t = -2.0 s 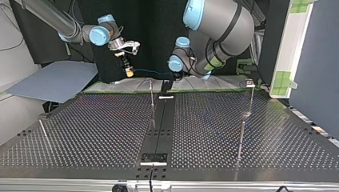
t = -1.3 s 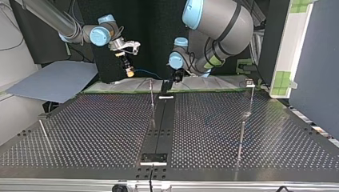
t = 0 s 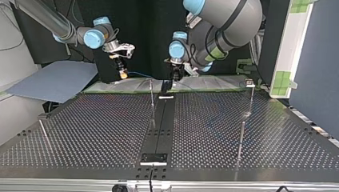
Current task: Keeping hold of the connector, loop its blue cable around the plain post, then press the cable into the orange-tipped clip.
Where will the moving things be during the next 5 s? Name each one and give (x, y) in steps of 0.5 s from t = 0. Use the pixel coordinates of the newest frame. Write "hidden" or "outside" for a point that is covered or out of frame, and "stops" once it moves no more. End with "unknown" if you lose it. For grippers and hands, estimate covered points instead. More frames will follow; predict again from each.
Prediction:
blue cable with connector: (206, 102) (203, 103) (201, 103) (199, 103) (198, 101) (198, 99) (199, 100) stops
robot's left gripper: (174, 86) (171, 85) (170, 85) (169, 84) (165, 78) (164, 80) (165, 83) (166, 85) (168, 87) stops
robot's right gripper: (125, 74) (119, 76) (115, 77) (114, 77) (114, 77) (115, 73) (117, 73) (116, 74) (115, 76) stops

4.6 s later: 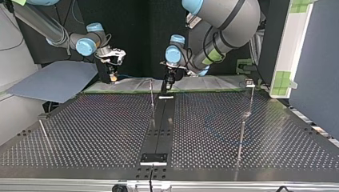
robot's left gripper: (168, 88) (168, 86) (167, 85) (168, 84) (167, 81) (165, 78) (165, 76) (166, 74) (165, 76) (162, 82) (164, 82)

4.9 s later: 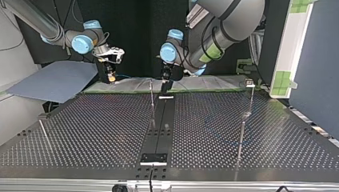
blue cable with connector: (197, 101) (197, 103) (196, 105) (195, 107) (194, 109) (194, 111) (194, 112) (194, 112) (194, 111) (193, 108) (192, 106)
robot's left gripper: (164, 82) (165, 84) (164, 85) (165, 92) (166, 100) (170, 102) (172, 104) (172, 104) (170, 101) (168, 92) (162, 83)
robot's right gripper: (113, 77) (113, 78) (110, 79) (106, 81) (103, 85) (103, 87) (102, 90) (104, 93) stops

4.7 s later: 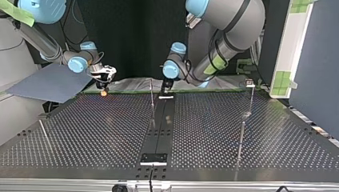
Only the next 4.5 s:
robot's left gripper: (166, 89) (158, 79) (155, 77) (155, 78) (155, 77) (157, 78) (162, 79) stops

